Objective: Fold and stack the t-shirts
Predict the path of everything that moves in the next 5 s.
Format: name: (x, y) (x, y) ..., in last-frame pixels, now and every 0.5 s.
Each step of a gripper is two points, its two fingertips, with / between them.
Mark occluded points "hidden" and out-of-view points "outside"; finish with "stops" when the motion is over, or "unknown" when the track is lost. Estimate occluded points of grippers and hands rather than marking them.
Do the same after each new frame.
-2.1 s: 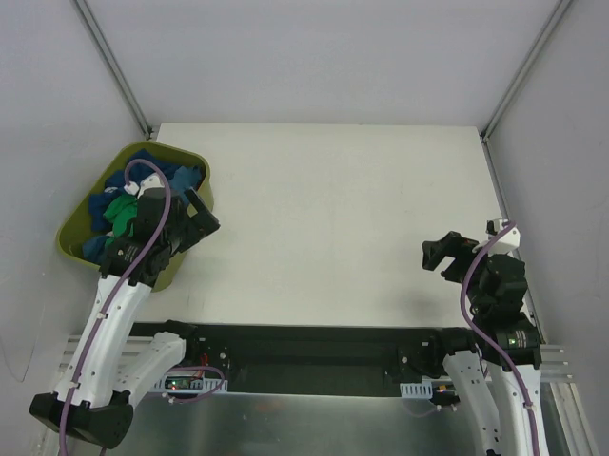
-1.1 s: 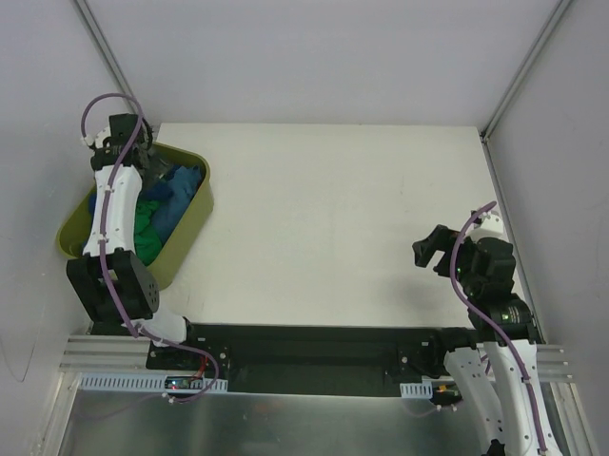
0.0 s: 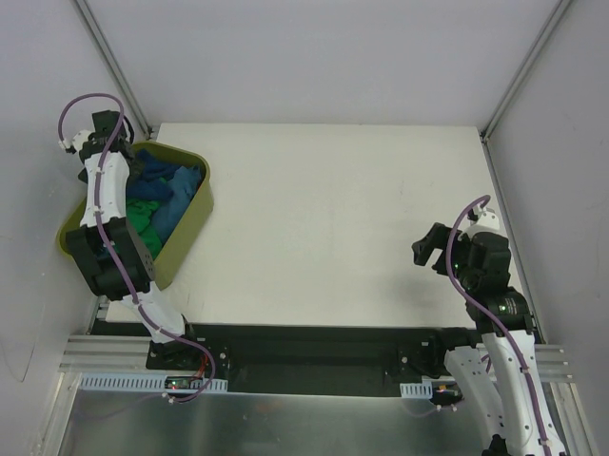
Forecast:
dark blue printed t-shirt: (131, 182) (131, 182) (131, 173) (144, 147) (203, 139) (318, 187) (358, 183) (325, 223) (325, 224) (324, 223) (340, 191)
robot's left gripper: (116, 197)/(131, 179) (124, 189)/(125, 188) (104, 152)/(105, 151) (115, 96)/(116, 95) (149, 2)/(149, 2) (353, 60)/(353, 60) (310, 184)/(311, 184) (285, 277)/(285, 277) (281, 276)/(282, 276) (273, 272)/(274, 272) (241, 215)/(241, 215)
robot's right gripper: (415, 244)/(447, 252) (416, 245)/(448, 252) (415, 245)/(447, 251) (409, 246)/(440, 251) (405, 246)/(435, 247) (418, 243)/(451, 249) (442, 251)/(475, 270) (382, 211)/(412, 224) (341, 180)/(363, 184) (351, 179)/(352, 179) (405, 155)/(407, 155)

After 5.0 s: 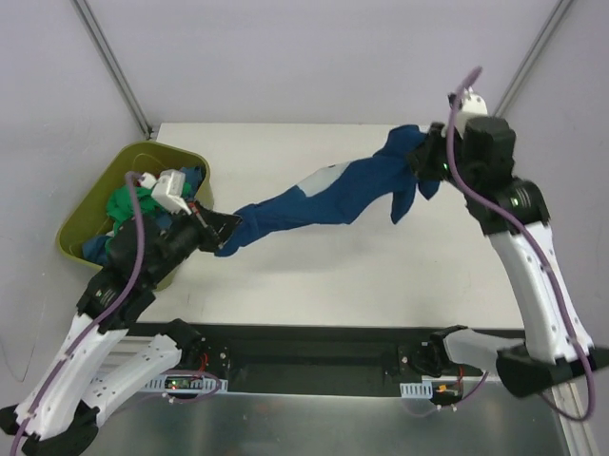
dark blue printed t-shirt: (341, 190) (348, 288) (349, 289) (350, 269) (343, 198) (320, 182) (344, 244) (345, 243) (350, 229) (361, 226) (359, 239)
robot's left gripper: (241, 215)/(241, 215) (254, 260)/(255, 260) (253, 265)/(254, 265) (254, 260)/(254, 260) (234, 98)/(235, 97) (237, 209)/(240, 209) (251, 258)/(278, 248) (280, 226)/(309, 218) (301, 239)/(328, 232) (362, 275)/(390, 275) (298, 264)/(329, 261)
robot's right gripper: (405, 155)/(407, 156) (398, 270)/(403, 270) (390, 271)/(413, 277) (397, 266)/(397, 266) (427, 93)/(427, 93) (434, 203)/(436, 203) (425, 229)/(460, 239) (395, 273)/(425, 285) (404, 213)/(432, 223) (386, 162)/(409, 173) (408, 221)/(439, 232)

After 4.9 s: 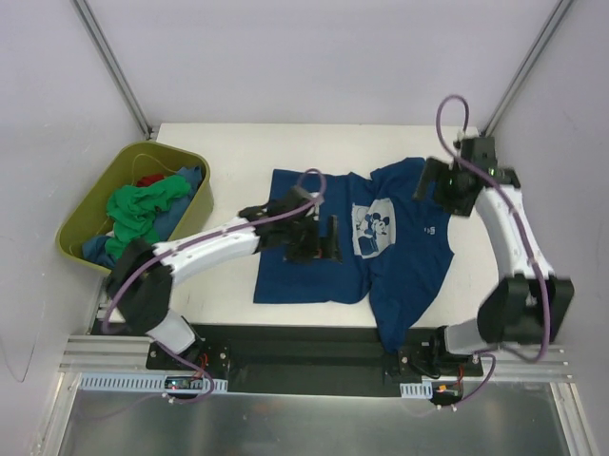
dark blue printed t-shirt: (359, 239) (360, 239) (362, 216) (364, 213) (364, 213) (363, 213) (362, 215) (359, 216) (358, 211) (366, 208) (364, 231)
robot's left gripper: (312, 263)/(343, 261) (277, 284)/(308, 278) (283, 252)/(311, 242) (259, 260)/(289, 251) (255, 277)/(276, 270) (263, 271)/(273, 267) (266, 263)/(267, 263) (254, 276)/(255, 276) (256, 229)/(256, 229) (201, 134)/(202, 134) (189, 97)/(190, 98)
robot's right gripper: (412, 200)/(442, 211) (389, 278)/(419, 288) (406, 218)/(433, 230) (417, 248)/(447, 260) (424, 241)/(445, 250) (432, 251)/(437, 253) (434, 259)/(435, 259) (419, 297)/(420, 297) (454, 231)/(455, 231) (573, 169)/(575, 169) (598, 114)/(600, 114)

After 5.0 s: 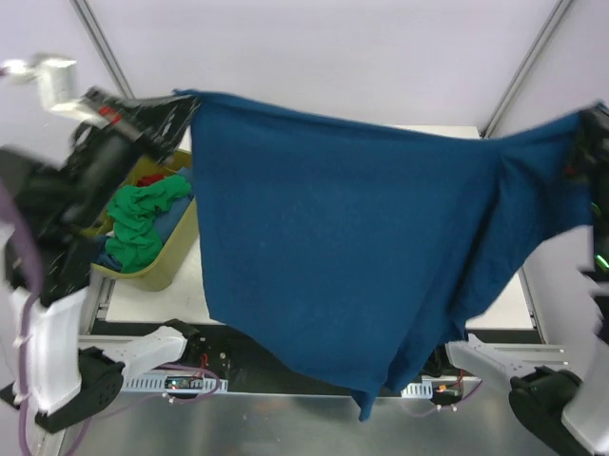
dark blue printed t-shirt: (364, 232) (350, 234) (367, 252) (361, 258) (334, 262) (325, 263) (325, 263) (325, 263) (330, 259) (335, 256) (335, 256)
robot's left gripper: (198, 90)/(199, 91) (251, 145)/(282, 146) (259, 176)/(291, 172) (266, 241)/(296, 237) (230, 257)/(260, 246) (249, 237)/(281, 231) (274, 250)/(304, 246) (272, 248)/(302, 244) (272, 249)/(302, 244) (277, 235)/(307, 232) (281, 194)/(311, 189)
robot's right gripper: (584, 104)/(585, 104) (412, 148)/(432, 144) (402, 191)/(433, 196) (390, 256)/(421, 263) (340, 268)/(370, 266) (367, 214)/(397, 221) (420, 182)/(438, 190) (423, 191)/(424, 191) (440, 148)/(441, 148) (427, 141)/(457, 147) (394, 228)/(423, 239)

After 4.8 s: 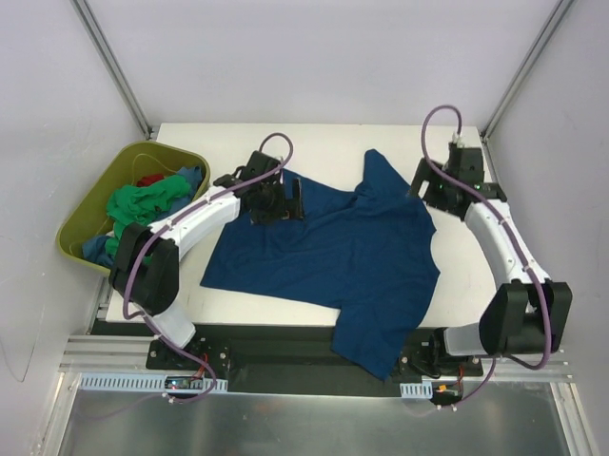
dark blue printed t-shirt: (335, 256) (335, 256) (346, 236) (357, 219) (365, 214) (365, 214) (365, 214) (362, 214) (360, 215) (357, 219) (354, 226)
robot's left gripper: (274, 221)/(304, 217) (286, 194)/(314, 190) (277, 179)/(300, 162) (294, 168)/(314, 149) (284, 177)/(314, 163) (241, 277)/(265, 266) (255, 271)/(260, 268) (249, 270)/(249, 269) (246, 270)/(247, 269) (247, 270)/(248, 269) (244, 288)/(244, 287)
robot's right gripper: (407, 196)/(437, 207) (391, 231)/(419, 242) (400, 211)/(425, 225) (416, 177)/(439, 191) (431, 179)/(463, 192) (428, 263)/(456, 284) (425, 269)/(452, 290) (416, 281)/(443, 302) (405, 303)/(429, 318) (412, 306)/(412, 306) (405, 327)/(405, 327)

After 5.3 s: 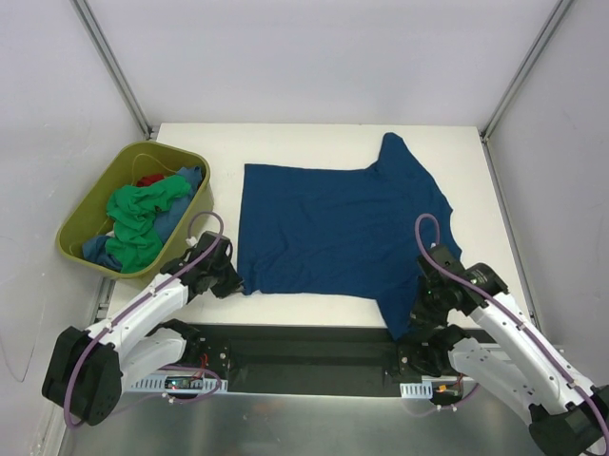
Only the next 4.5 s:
dark blue printed t-shirt: (353, 233) (351, 224) (350, 213) (351, 209) stops
robot's left gripper: (243, 287)/(244, 286) (250, 259)/(251, 258) (245, 237)/(246, 237) (243, 227)/(244, 227) (238, 233)/(239, 233) (236, 231)/(236, 230) (236, 225)/(246, 218) (243, 217)/(272, 202) (244, 242)/(274, 228) (250, 243)/(279, 230)
robot's right gripper: (412, 324)/(412, 324) (414, 272)/(415, 272) (413, 225)/(413, 225) (407, 210)/(407, 210) (418, 216)/(418, 216) (429, 211)/(429, 211) (412, 198)/(416, 199) (404, 202)/(436, 212) (401, 214)/(417, 220) (406, 217)/(406, 217)

